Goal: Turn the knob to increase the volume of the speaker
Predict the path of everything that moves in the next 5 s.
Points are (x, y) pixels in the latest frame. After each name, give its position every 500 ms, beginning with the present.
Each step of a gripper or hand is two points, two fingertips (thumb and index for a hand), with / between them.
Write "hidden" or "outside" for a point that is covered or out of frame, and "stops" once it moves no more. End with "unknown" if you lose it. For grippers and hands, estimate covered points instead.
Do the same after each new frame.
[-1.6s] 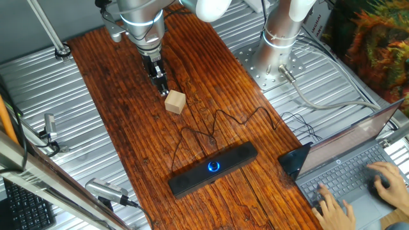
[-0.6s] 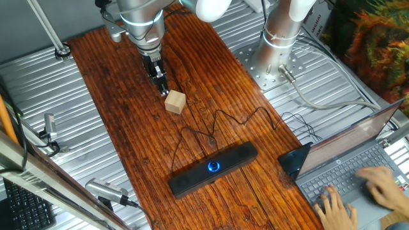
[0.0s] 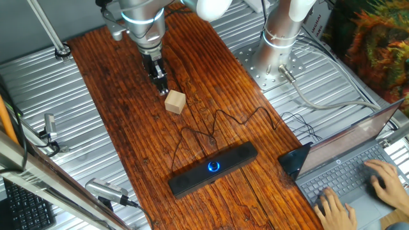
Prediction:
hand on the left: (346, 204)/(329, 188) (346, 204)/(329, 189) (346, 204)/(330, 190) (346, 204)/(330, 190) (346, 204)/(330, 190) (346, 204)/(330, 190) (346, 203)/(330, 190) (346, 203)/(330, 190) (346, 203)/(330, 190) (346, 203)/(330, 190) (339, 203)/(317, 191)
hand on the right: (373, 177)/(364, 162) (372, 178)/(364, 163) (371, 178)/(363, 164) (370, 177)/(363, 162) (370, 176)/(362, 161) (372, 177)/(364, 163) (387, 189)/(374, 180) (387, 191)/(375, 182) (389, 187)/(377, 176) (390, 186)/(375, 178) (388, 184)/(375, 174)
gripper: (163, 93)/(152, 74) (161, 89)/(155, 81) (158, 86)/(157, 85) (158, 85)/(158, 85) (158, 85)/(158, 85) (174, 98)/(174, 98) (178, 110)/(178, 110) stops

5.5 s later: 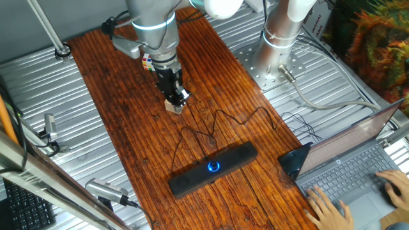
hand on the left: (341, 201)/(316, 186) (347, 205)/(329, 187) (347, 205)/(331, 189) (346, 205)/(328, 187) (346, 205)/(328, 188) (346, 204)/(328, 188) (347, 204)/(330, 189) (347, 204)/(332, 191) (347, 204)/(331, 190) (345, 201)/(323, 185) (348, 204)/(328, 185)
hand on the right: (387, 185)/(375, 174) (379, 188)/(367, 178) (363, 195)/(351, 187) (383, 190)/(374, 179) (386, 192)/(376, 182) (389, 194)/(378, 186) (388, 194)/(377, 185) (388, 194)/(376, 185) (383, 193)/(373, 185) (370, 192)/(359, 185) (368, 191)/(356, 184)
gripper: (178, 110)/(178, 110) (189, 111)/(189, 111) (199, 133)/(199, 133) (206, 138)/(206, 138) (212, 151)/(212, 151) (216, 154)/(216, 154) (216, 153)/(216, 153) (216, 155)/(216, 155) (216, 156)/(216, 156) (216, 159)/(216, 159) (215, 161)/(215, 161)

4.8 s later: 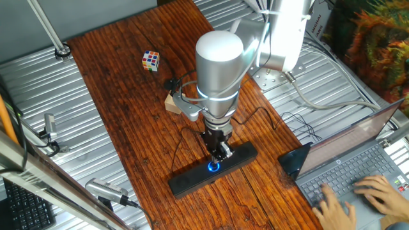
hand on the left: (346, 203)/(325, 185) (350, 205)/(332, 186) (348, 205)/(332, 189) (347, 204)/(331, 190) (346, 204)/(331, 190) (346, 204)/(331, 190) (347, 204)/(332, 189) (347, 204)/(330, 189) (347, 204)/(330, 190) (344, 204)/(325, 192) (342, 203)/(318, 188)
hand on the right: (366, 195)/(355, 191) (371, 185)/(358, 173) (372, 183)/(363, 170) (369, 182)/(360, 169) (364, 183)/(352, 173) (362, 186)/(347, 178) (359, 192)/(344, 185) (370, 192)/(354, 185) (374, 183)/(363, 172) (376, 180)/(365, 166) (374, 180)/(364, 167)

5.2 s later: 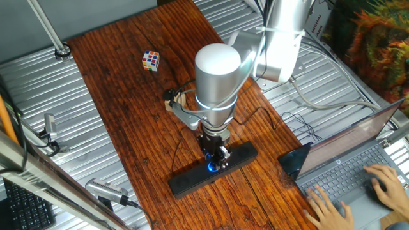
hand on the left: (341, 202)/(316, 185) (346, 203)/(326, 187) (349, 203)/(333, 190) (348, 203)/(333, 191) (348, 203)/(333, 191) (346, 204)/(330, 189) (345, 204)/(328, 188) (353, 210)/(339, 187) (351, 208)/(334, 192) outside outside
hand on the right: (373, 180)/(364, 168) (380, 189)/(370, 178) (379, 209)/(368, 202) (375, 220)/(363, 214) (374, 220)/(362, 215) (368, 208)/(354, 201) (361, 195)/(347, 187) (368, 188)/(355, 176) (382, 204)/(369, 203) (381, 206)/(368, 204) (379, 208)/(366, 206)

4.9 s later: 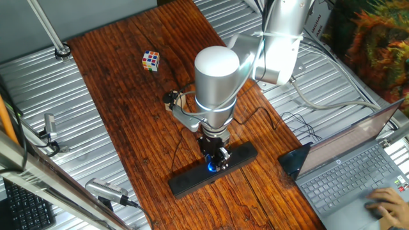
hand on the right: (380, 208)/(366, 206) (378, 209)/(364, 204) (377, 210)/(363, 201) (376, 211)/(361, 198) (377, 213)/(363, 205) (377, 216)/(364, 211) (380, 216)/(364, 211) (381, 216)/(364, 209) (378, 216)/(364, 210) (381, 217)/(364, 204) (382, 216)/(365, 204)

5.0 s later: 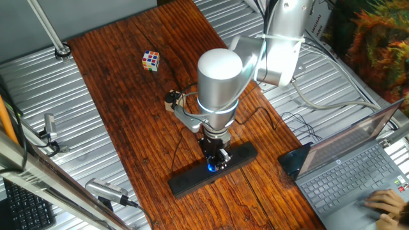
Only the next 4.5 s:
hand on the right: (382, 216)/(365, 204) (382, 215)/(365, 203) (382, 215)/(365, 203) (383, 215)/(366, 202) (383, 215)/(367, 202) (383, 215)/(367, 202) (383, 215)/(367, 201) (382, 207)/(370, 192) (390, 195)/(379, 183) (369, 184)/(355, 176)

